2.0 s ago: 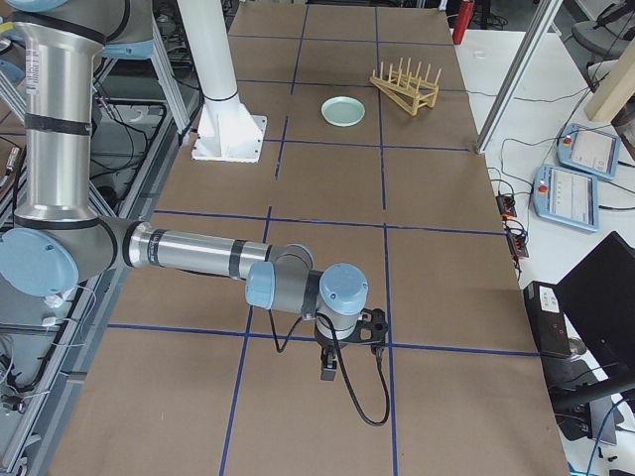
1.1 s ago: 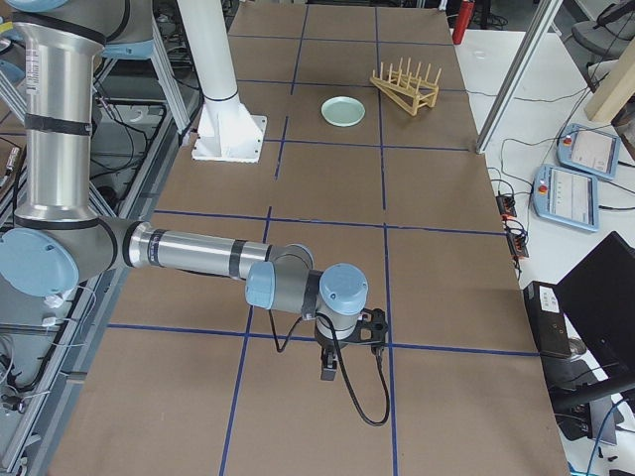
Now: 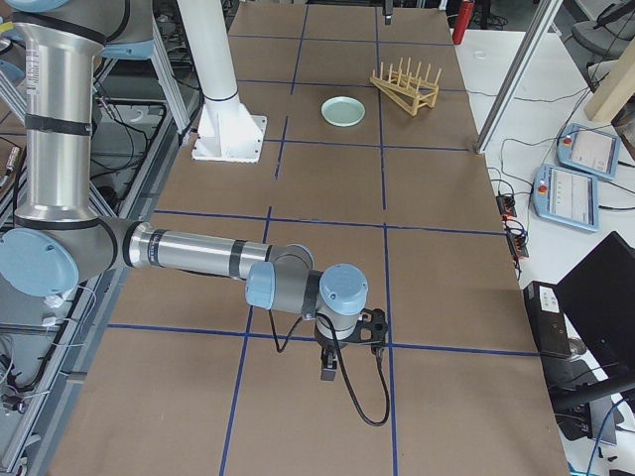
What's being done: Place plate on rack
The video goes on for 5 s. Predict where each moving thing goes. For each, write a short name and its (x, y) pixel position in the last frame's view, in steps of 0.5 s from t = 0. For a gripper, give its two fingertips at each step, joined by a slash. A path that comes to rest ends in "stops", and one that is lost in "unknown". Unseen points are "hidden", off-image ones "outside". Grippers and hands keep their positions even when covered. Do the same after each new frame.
pale green plate: (343, 111) (343, 111) (343, 111) (343, 111) (343, 111) (343, 111) (343, 111) (343, 110) (341, 109) (354, 75) (369, 35)
robot's left gripper: (383, 20)/(385, 29) (372, 44)/(375, 54) (359, 68)/(361, 79) (353, 85)/(353, 98) (344, 98)/(344, 112) (340, 114)/(339, 128) (339, 119)/(338, 133) (339, 125)/(339, 131) (339, 126)/(339, 126) (349, 96)/(349, 96) (368, 46)/(368, 46)

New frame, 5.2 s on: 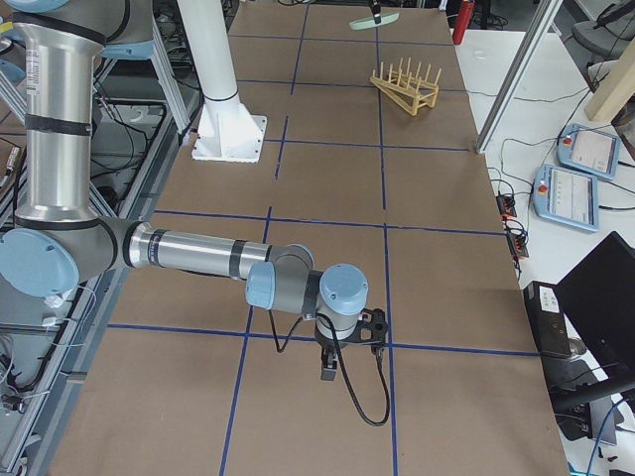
pale green plate: (374, 21) (382, 12) (390, 4) (398, 12) (406, 25) (415, 36) (427, 41) (429, 45) (430, 49) (429, 54) (427, 59)
robot's left gripper: (377, 29)/(377, 29) outside outside outside (409, 2)/(409, 1) (418, 20)/(419, 19) (430, 25)/(430, 25) (434, 29)/(434, 29) (434, 34)/(434, 34) (434, 40)/(434, 40) (431, 47)/(431, 47)

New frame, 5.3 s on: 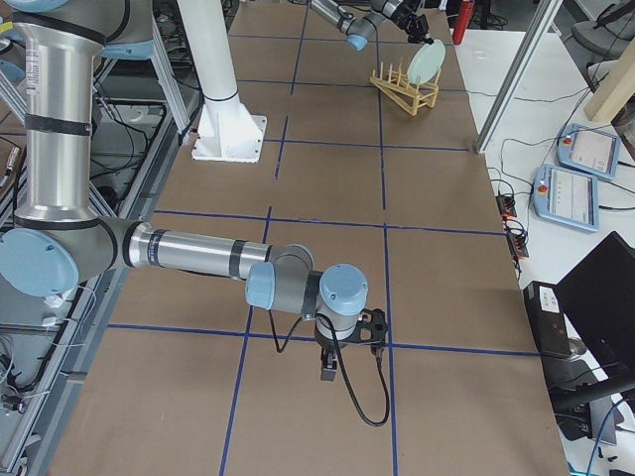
robot's left gripper: (430, 49)/(430, 49) (428, 53)/(428, 53) (425, 58)/(430, 50) (421, 58)/(429, 44) (418, 50)/(424, 40) (409, 31)/(411, 29) (403, 15)/(402, 22) (392, 17)/(389, 28) (376, 26)/(373, 36) (370, 16)/(367, 25) outside/(362, 5)

